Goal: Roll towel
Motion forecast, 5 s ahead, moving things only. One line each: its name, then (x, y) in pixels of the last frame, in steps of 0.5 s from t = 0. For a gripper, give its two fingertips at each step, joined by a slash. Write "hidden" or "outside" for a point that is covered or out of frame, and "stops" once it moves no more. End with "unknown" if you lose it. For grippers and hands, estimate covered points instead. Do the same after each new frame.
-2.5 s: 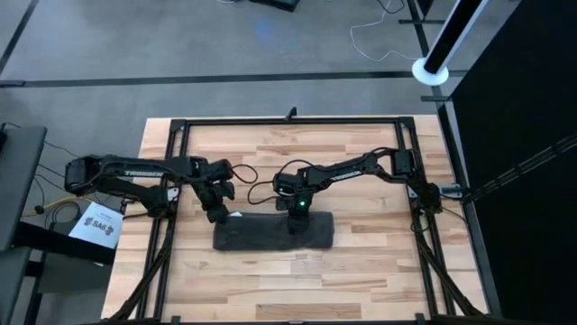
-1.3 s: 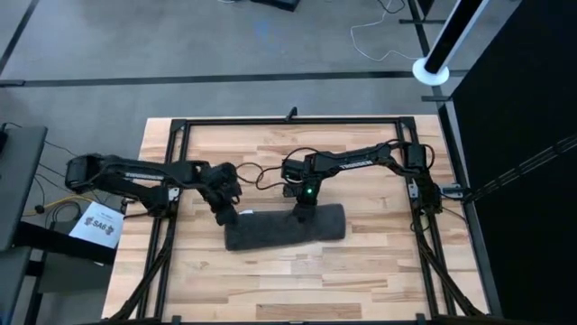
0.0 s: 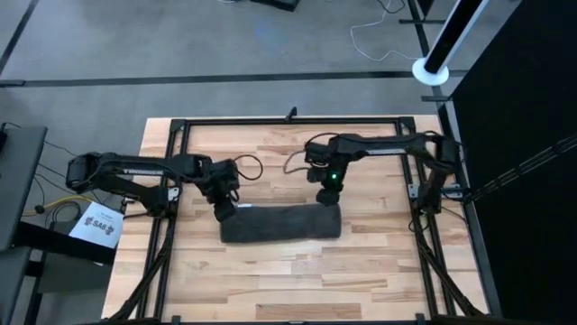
dark gray rolled towel: (280, 223) (282, 213) (284, 200) (284, 195) (293, 194) (298, 192) stops
left gripper: (226, 221)/(230, 218) (231, 211)/(235, 208) (239, 200)/(243, 196) (235, 201)/(239, 198) (229, 200)/(233, 196) (230, 194)/(232, 190) (224, 185)/(224, 182) (188, 169)/(188, 167) (208, 169)/(208, 167) (223, 172)/(223, 170) (226, 174)/(225, 172)
right gripper: (325, 206)/(327, 204) (307, 206)/(309, 204) (291, 201)/(294, 199) (290, 197)/(292, 194) (293, 198)/(293, 194) (295, 187)/(294, 183) (305, 174)/(304, 170) (352, 162)/(352, 160) (357, 154)/(357, 151) stops

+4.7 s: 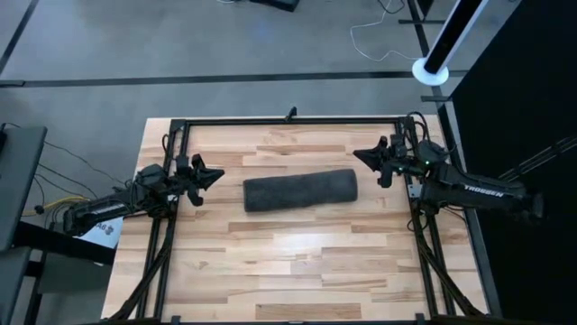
left gripper: (225, 173)/(225, 171) (226, 175)/(226, 173) (227, 175)/(226, 173) (227, 175)/(226, 173) (227, 175)/(226, 173) (227, 176)/(226, 174) (227, 182)/(227, 179) (227, 196)/(227, 194) stops
right gripper: (353, 153)/(353, 151) (353, 153)/(353, 151) (358, 161)/(358, 159) (367, 171)/(367, 169) (362, 178)/(362, 176) stops

